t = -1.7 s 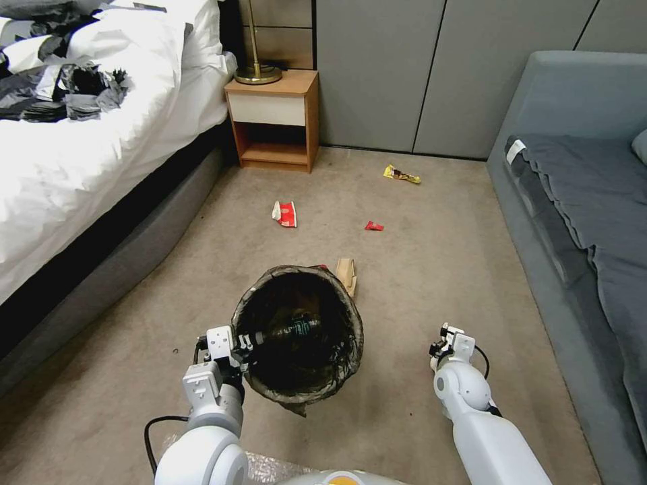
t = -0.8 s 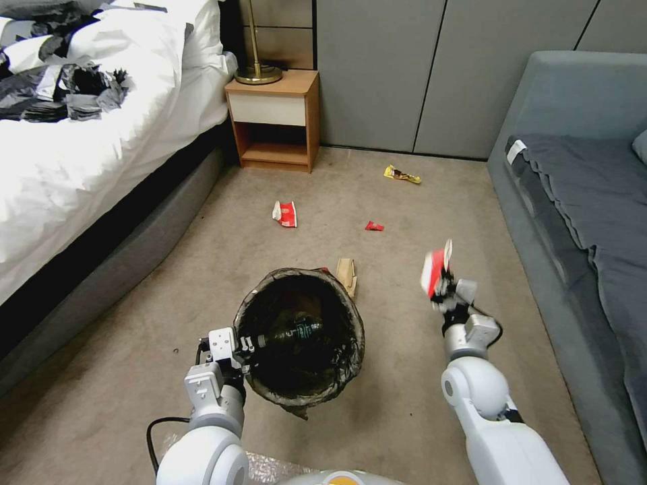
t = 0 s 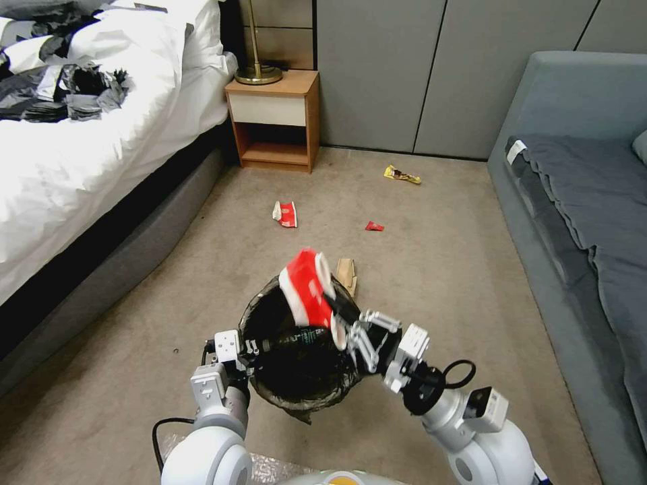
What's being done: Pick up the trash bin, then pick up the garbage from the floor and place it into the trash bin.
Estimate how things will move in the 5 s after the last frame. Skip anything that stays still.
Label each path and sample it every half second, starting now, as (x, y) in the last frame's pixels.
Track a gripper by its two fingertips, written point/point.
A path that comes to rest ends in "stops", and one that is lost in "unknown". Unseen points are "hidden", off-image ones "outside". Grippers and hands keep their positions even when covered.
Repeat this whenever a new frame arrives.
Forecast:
crushed red and white paper cup: (311, 295) (315, 317) (301, 344) (287, 356) (280, 356) (275, 354) stops
crumpled white tissue: hidden hidden hidden hidden hidden hidden (341, 376) (373, 379) (392, 382) stops
brown paper bag: (345, 280) (345, 280) (345, 280) (345, 280) (345, 280) (346, 281) (377, 285) (427, 297) (452, 306) stops
yellow and silver foil wrapper: hidden hidden hidden hidden (330, 304) (331, 304) (365, 307) (411, 319) (434, 326) stops
robot's left gripper: (247, 327)/(248, 326) (248, 325)/(248, 325) (248, 323)/(249, 323) (249, 325)/(249, 324) (242, 329)/(242, 329) (236, 326)/(236, 326) stops
robot's right gripper: (325, 304)/(325, 304) (331, 320)/(331, 320) (333, 319)/(319, 336) (348, 296)/(313, 335) (438, 236)/(383, 254) (444, 274)/(392, 288) (445, 268)/(394, 282) (449, 265)/(398, 278) (447, 269)/(398, 282) (425, 318)/(387, 329) (419, 347)/(386, 358)

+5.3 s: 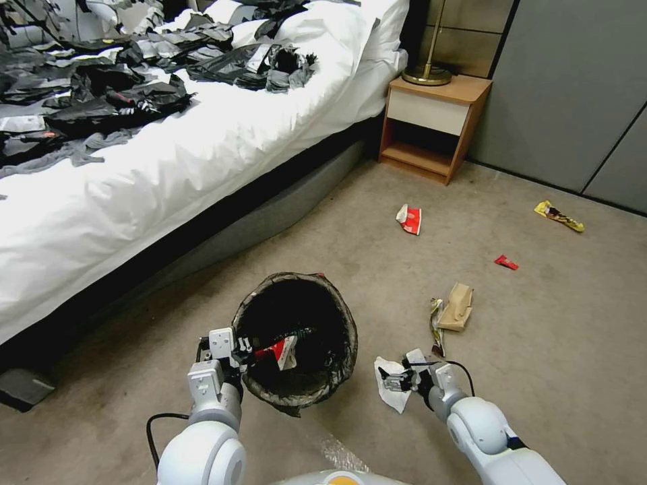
black-lined trash bin: (295, 342) (296, 343) (296, 341) (298, 340) (300, 343) (305, 349) (309, 351) (310, 349) (308, 348) (306, 347) (303, 347)
crushed red and white paper cup: (277, 353) (278, 354) (279, 352) (280, 351) (282, 354) (286, 359) (289, 361) (291, 359) (289, 358) (287, 357) (284, 357)
crumpled white tissue: (394, 383) (394, 383) (396, 384) (400, 371) (392, 319) (352, 282) (314, 324) (314, 341) (311, 361) (309, 358) (304, 359)
robot's left gripper: (239, 325)/(240, 325) (240, 325)/(240, 325) (241, 324)/(241, 324) (242, 323)/(242, 323) (243, 325)/(243, 325) (250, 331)/(251, 331) (253, 330)/(253, 330) (255, 328)/(255, 328) (253, 327)/(254, 327) (254, 326)/(254, 326) (248, 328)/(248, 328)
robot's right gripper: (410, 354)/(379, 368) (404, 361)/(380, 372) (402, 376)/(394, 380) (402, 374)/(402, 374) (400, 312)/(400, 312) (341, 266)/(341, 267) (310, 325)/(310, 325) (323, 320)/(313, 329) (334, 311)/(302, 339) (338, 306)/(300, 341) (449, 270)/(394, 281)

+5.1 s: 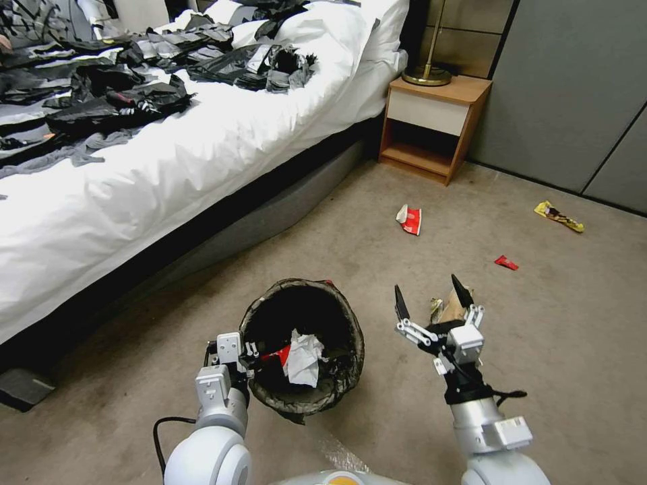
black-lined trash bin: (302, 348) (298, 341) (298, 341) (298, 340) (298, 339) stops
crushed red and white paper cup: (283, 357) (279, 350) (279, 349) (279, 348) (279, 347) stops
crumpled white tissue: (303, 359) (300, 351) (299, 350) (299, 349) (299, 348) stops
brown paper bag: (456, 307) (453, 306) (429, 298) (387, 288) (378, 293) (370, 298) (369, 315) (370, 334) (371, 342) stops
yellow and silver foil wrapper: (438, 327) (435, 326) (413, 319) (373, 310) (365, 317) (357, 323) (357, 343) (357, 366) (358, 375) stops
robot's left gripper: (247, 328)/(247, 328) (242, 321)/(242, 321) (243, 322)/(243, 322) (242, 322)/(243, 322) (242, 320)/(242, 320) (242, 320)/(242, 319) (241, 319)/(241, 319) (241, 318)/(241, 318) (236, 314)/(236, 314) (239, 316)/(239, 316) (244, 316)/(244, 316)
robot's right gripper: (452, 280)/(398, 291) (451, 289)/(399, 299) (456, 283)/(403, 291) (462, 272)/(408, 278) (461, 273)/(407, 279) (461, 275)/(407, 281) (462, 272)/(408, 280) (460, 270)/(406, 278) (462, 242)/(407, 251) (436, 253)/(390, 259) (416, 288)/(376, 293)

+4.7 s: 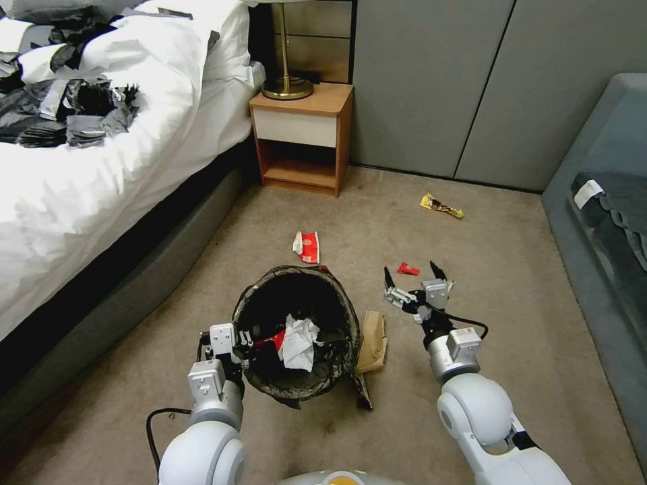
brown paper bag: (371, 342) (371, 342) (371, 342) (371, 342) (371, 342) (371, 342) (371, 342) (375, 342) (384, 301) (378, 277) (348, 295)
robot's left gripper: (240, 316)/(240, 316) (244, 317)/(245, 317) (245, 317)/(245, 317) (246, 317)/(246, 317) (245, 317)/(245, 317) (244, 318)/(244, 318) (243, 319)/(243, 319) (244, 318)/(244, 318) (247, 318)/(247, 318) (249, 321)/(249, 321) (252, 323)/(252, 323)
robot's right gripper: (430, 263)/(386, 269) (411, 297)/(373, 302) (406, 311)/(369, 319) (398, 327)/(363, 335) (396, 334)/(363, 341) (401, 333)/(369, 338) (391, 341)/(372, 344) (385, 345)/(383, 346) (392, 322)/(391, 322) (398, 231)/(398, 231) (328, 267)/(328, 267)

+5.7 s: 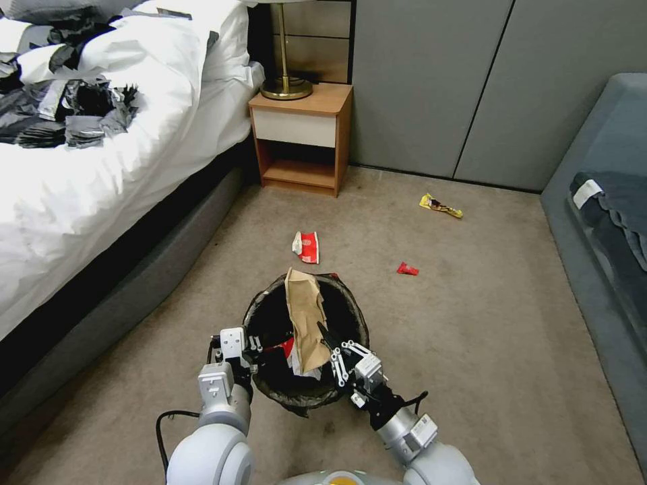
black-lined trash bin: (306, 342) (307, 340) (303, 339) (293, 339) (288, 334) (288, 332) (290, 332) (292, 335) stops
crushed red and white paper cup: (288, 350) (289, 347) (285, 346) (274, 347) (269, 341) (269, 339) (272, 339) (273, 343) (271, 348) (274, 345) (275, 344)
crumpled white tissue: (307, 353) (307, 349) (302, 346) (292, 347) (287, 342) (288, 339) (290, 341) (291, 344) (289, 348) (291, 346) (293, 344)
robot's left gripper: (250, 321)/(251, 321) (252, 318)/(252, 318) (252, 319)/(253, 319) (236, 318)/(236, 318) (231, 315)/(231, 315) (232, 313)/(232, 313) (234, 315)/(235, 315) (236, 318)/(236, 318) (235, 322)/(235, 322) (237, 320)/(237, 320) (239, 318)/(239, 318)
robot's right gripper: (321, 325)/(320, 325) (331, 317)/(310, 334) (346, 296)/(303, 330) (439, 229)/(378, 246) (441, 288)/(390, 298) (422, 284)/(378, 291) (366, 330)/(331, 338) (365, 341)/(335, 354) (371, 354)/(344, 365) (367, 359)/(349, 366) (362, 357)/(356, 360)

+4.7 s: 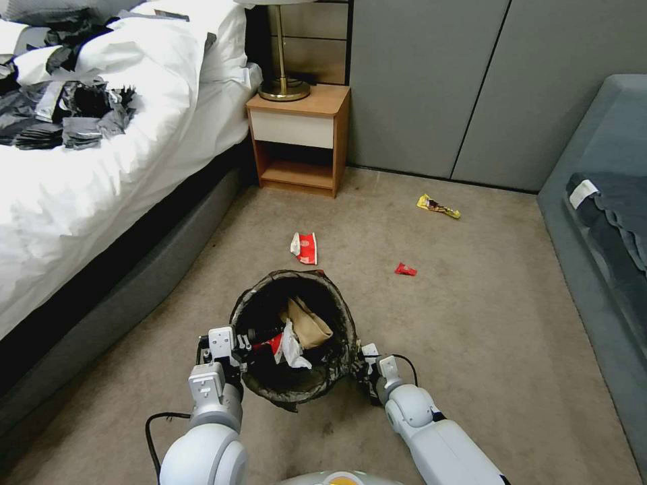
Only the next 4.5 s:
black-lined trash bin: (293, 338) (294, 337) (295, 338) (296, 345) (296, 348) (300, 347) (301, 347) (303, 347) (300, 346) (297, 339)
crumpled white tissue: (292, 346) (294, 344) (295, 346) (295, 353) (295, 356) (298, 356) (299, 356) (301, 356) (299, 354) (297, 346)
yellow and silver foil wrapper: (367, 374) (370, 374) (377, 343) (378, 247) (318, 283) (297, 321) (289, 330) (282, 339) (276, 345) (275, 339)
robot's left gripper: (237, 320)/(237, 320) (239, 318)/(239, 318) (240, 319)/(240, 319) (241, 325)/(241, 325) (242, 327)/(242, 327) (246, 327)/(246, 326) (249, 325)/(250, 325) (251, 326)/(251, 326) (247, 327)/(247, 327) (243, 320)/(243, 320)
robot's right gripper: (365, 359)/(351, 364) (361, 357)/(359, 358) (365, 346)/(365, 346) (369, 220)/(369, 221) (301, 274)/(301, 274) (286, 317)/(285, 317) (291, 321)/(273, 339) (302, 315)/(266, 353) (369, 242)/(315, 264) (462, 262)/(406, 263)

